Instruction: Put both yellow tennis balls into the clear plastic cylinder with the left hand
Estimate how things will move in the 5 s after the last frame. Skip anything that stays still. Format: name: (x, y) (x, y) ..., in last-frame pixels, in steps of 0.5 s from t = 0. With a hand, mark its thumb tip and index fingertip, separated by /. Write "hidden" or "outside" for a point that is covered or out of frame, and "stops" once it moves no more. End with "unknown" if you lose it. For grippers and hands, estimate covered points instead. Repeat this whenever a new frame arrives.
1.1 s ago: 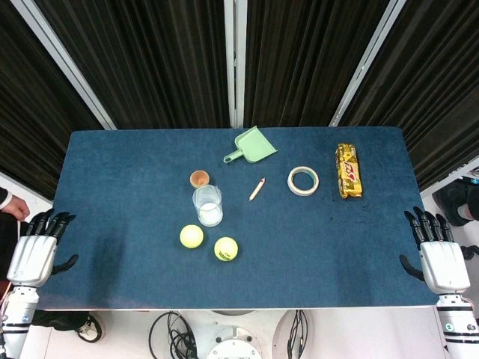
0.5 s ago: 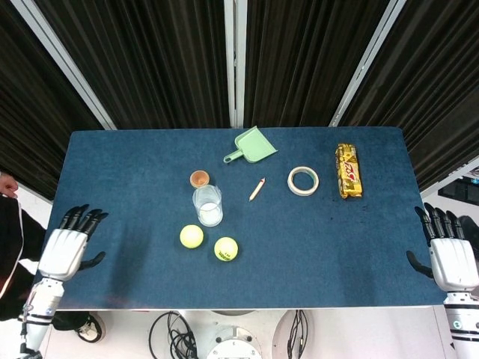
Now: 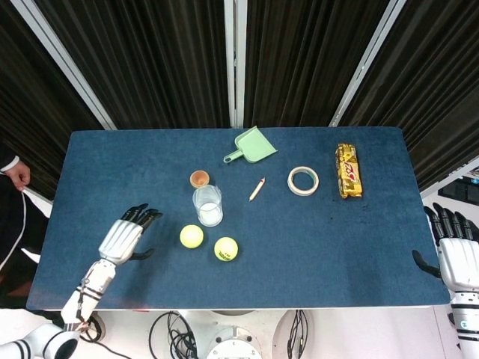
yellow tennis ball: (192, 236) (192, 236) (192, 237) (191, 237) (188, 225) (185, 197) (203, 194) (208, 203) (208, 211) stops
left robot hand: (153, 250)/(162, 214) (175, 250)/(183, 216) (187, 251)/(195, 223) (192, 251)/(201, 228) (189, 239)/(196, 215) (188, 211)/(193, 185) (205, 208)/(212, 182) (210, 209)/(219, 177) (214, 226)/(228, 193) (221, 254)/(238, 230) (220, 262)/(238, 238)

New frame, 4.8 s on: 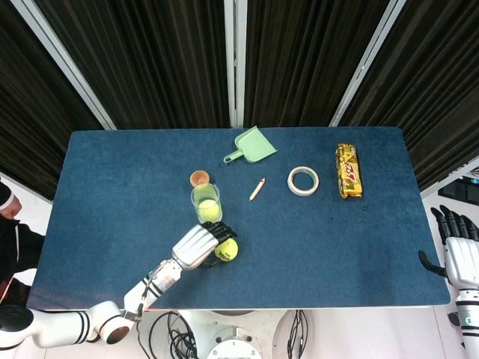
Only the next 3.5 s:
yellow tennis ball with black lettering: (226, 249) (227, 249) (226, 247) (222, 218) (204, 191) (201, 194) (206, 204) (206, 204)
left robot hand: (220, 259)/(237, 236) (219, 267)/(239, 241) (223, 261)/(237, 239) (221, 232)/(231, 208) (204, 205)/(211, 179) (201, 209)/(212, 172) (184, 212)/(194, 174) (119, 221)/(121, 191)

